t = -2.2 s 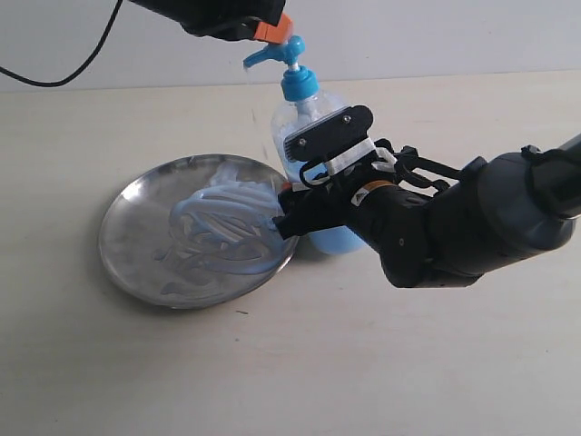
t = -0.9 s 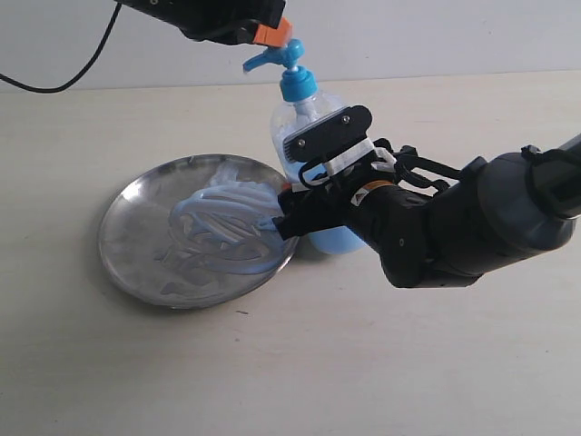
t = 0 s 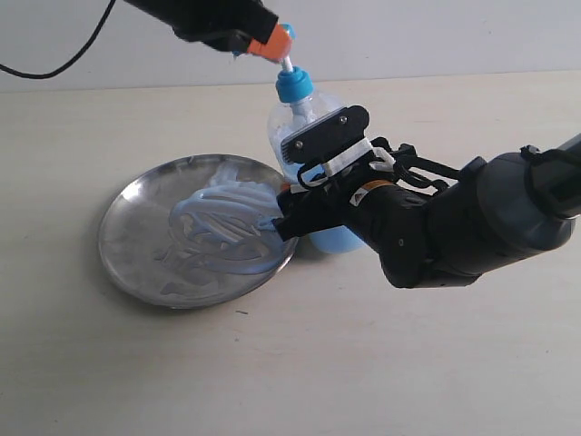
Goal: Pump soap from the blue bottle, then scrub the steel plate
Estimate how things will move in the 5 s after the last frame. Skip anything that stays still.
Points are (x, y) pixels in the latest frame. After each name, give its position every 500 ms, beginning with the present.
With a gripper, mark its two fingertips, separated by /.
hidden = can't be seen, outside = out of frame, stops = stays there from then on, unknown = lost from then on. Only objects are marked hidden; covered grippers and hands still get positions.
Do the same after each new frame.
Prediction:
blue soap pump bottle: (314, 163) (314, 163) (317, 161) (347, 139) (378, 118) (381, 122) (385, 128) (392, 126) (394, 126) (399, 125) (399, 125)
left gripper: (286, 49)/(289, 43) (281, 13)/(284, 7) outside outside (115, 149)/(115, 143) (102, 146)/(102, 139) (93, 142)/(93, 136) stops
right gripper: (282, 189)/(348, 169) (282, 189)/(348, 169) (283, 187)/(350, 167) (310, 167)/(379, 151) (337, 146)/(409, 135) (339, 148)/(412, 139) (343, 153)/(417, 143) (350, 151)/(424, 142) (353, 150)/(426, 142) (357, 148)/(430, 143) (357, 147)/(431, 143)

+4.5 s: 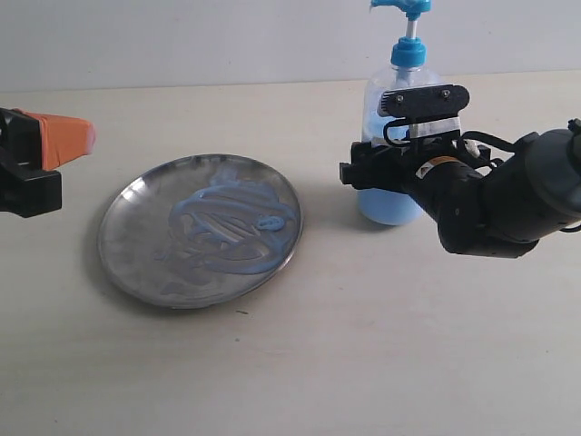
right gripper: (357, 148)/(430, 143) (357, 147)/(431, 143) (358, 147)/(431, 143) (357, 147)/(432, 143) (354, 145)/(436, 142) (351, 144)/(440, 142) (352, 144)/(443, 141) (357, 146)/(446, 140) (361, 147)/(449, 138) (372, 146)/(459, 137) (407, 140)/(489, 136)

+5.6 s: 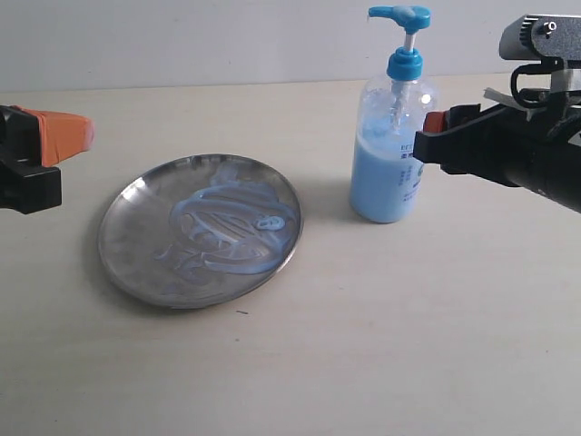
left gripper: (92, 137)/(92, 131) (89, 133)/(89, 126) (97, 118)/(97, 112) (173, 138)/(176, 132) (203, 156)/(207, 152) (234, 174)/(239, 172) (249, 187)/(255, 186) (255, 197)/(261, 196) (260, 208)/(266, 206) (265, 215)/(272, 214) (266, 216)/(272, 214)
right gripper: (428, 124)/(499, 125) (429, 118)/(469, 121) (426, 114)/(440, 113) (434, 99)/(441, 97) (454, 77)/(461, 72) (475, 54)/(480, 48) (482, 49)/(486, 41) (479, 54)/(484, 47) (477, 60)/(481, 52) stops

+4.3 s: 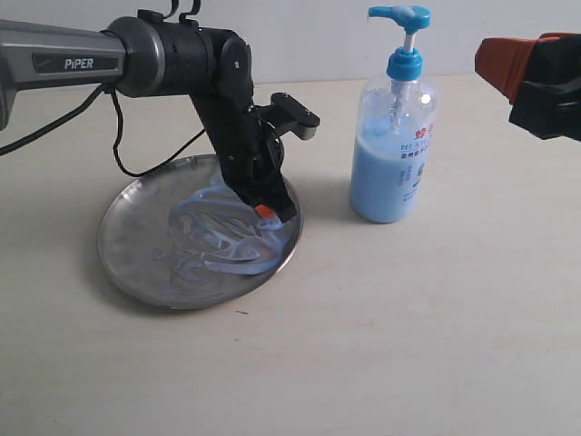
left gripper: (265, 215)/(271, 213) (265, 216)/(272, 214) (266, 216)/(272, 214) (264, 217)/(270, 215) (260, 217)/(266, 215) (256, 218)/(262, 216) (258, 222)/(265, 220) (263, 227)/(270, 225) (267, 232)/(274, 230) (263, 218)/(270, 215) (250, 201)/(257, 199)
right gripper: (476, 62)/(480, 54) (477, 60)/(481, 52) (478, 57)/(483, 50) (478, 56)/(483, 49) (478, 56)/(483, 49) (478, 56)/(483, 49) (480, 55)/(484, 48) stops

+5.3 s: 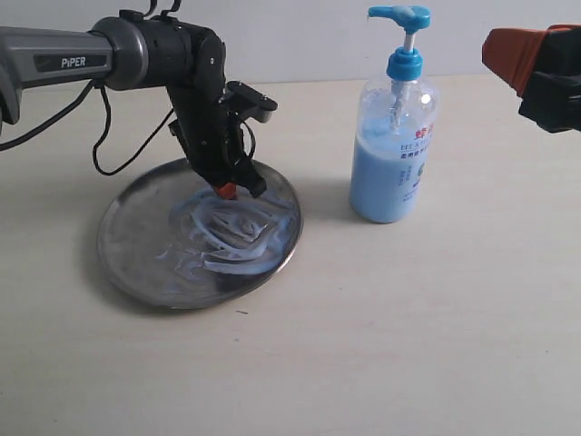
left gripper: (225, 197)/(232, 195) (214, 221)/(221, 218) (248, 254)/(255, 252) (266, 234)/(272, 232) (264, 197)/(271, 195) (221, 186)/(228, 184) (227, 218)/(235, 216) (234, 250)/(241, 247) (258, 252)/(265, 249) (263, 221)/(270, 219) (234, 212)/(241, 209)
right gripper: (482, 53)/(487, 45) (482, 53)/(487, 45) (482, 53)/(487, 45) (482, 53)/(487, 45) (482, 53)/(487, 45) (497, 53)/(501, 45) (497, 55)/(501, 47) (497, 56)/(501, 49) (497, 57)/(501, 50) (495, 59)/(500, 52) (494, 62)/(498, 54)

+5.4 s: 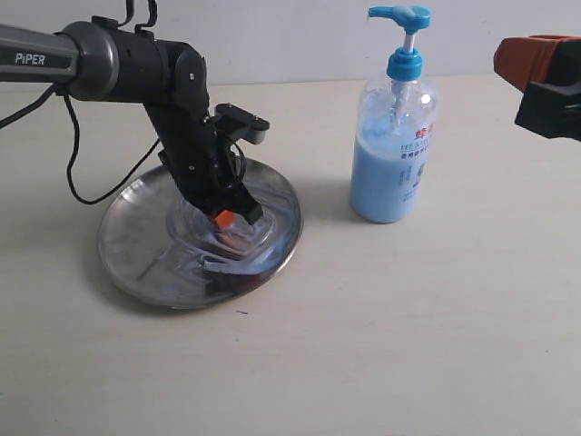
left gripper: (223, 227)/(231, 223) (254, 225)/(261, 222) (244, 208)/(251, 206) (203, 196)/(210, 194) (254, 234)/(260, 232) (266, 247)/(274, 244) (237, 262)/(245, 259) (208, 273)/(215, 269) (193, 263)/(201, 261) (200, 237)/(206, 235) (205, 213)/(212, 213)

